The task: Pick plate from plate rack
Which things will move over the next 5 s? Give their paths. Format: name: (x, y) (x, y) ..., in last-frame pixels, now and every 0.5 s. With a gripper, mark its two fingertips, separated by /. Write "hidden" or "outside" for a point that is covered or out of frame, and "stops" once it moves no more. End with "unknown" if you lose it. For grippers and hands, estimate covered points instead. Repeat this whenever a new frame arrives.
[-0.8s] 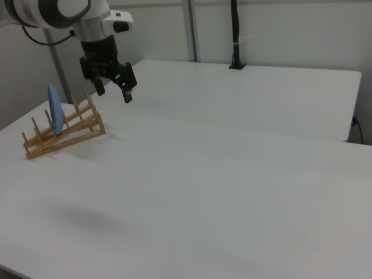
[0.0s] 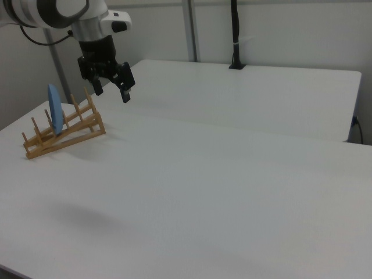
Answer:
blue plate: (55, 109) (55, 109) (55, 109) (55, 109) (55, 109) (55, 109) (55, 109) (55, 109) (55, 108) (55, 105) (52, 85)
gripper: (125, 101)/(101, 95) (125, 101)/(100, 95) (125, 102)/(96, 100) (97, 86)/(68, 88) (74, 74)/(50, 81) (60, 84)/(43, 91) (52, 92)/(38, 96) (56, 97)/(43, 100) (58, 100)/(49, 102) (55, 101)/(54, 101) (52, 87)/(51, 88)

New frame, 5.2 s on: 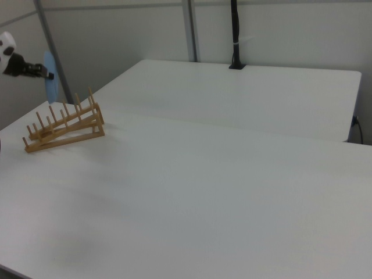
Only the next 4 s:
blue plate: (51, 77) (62, 73) (85, 105) (108, 139) (119, 165) (123, 184) (126, 190) (127, 192) (128, 194)
gripper: (51, 77)/(50, 77) (65, 70)/(63, 70) (93, 91)/(91, 91) (130, 130)/(127, 129) (143, 164)/(141, 163) (147, 184)/(145, 184) (161, 182)/(143, 178) (162, 143)/(137, 136) (123, 115)/(101, 107)

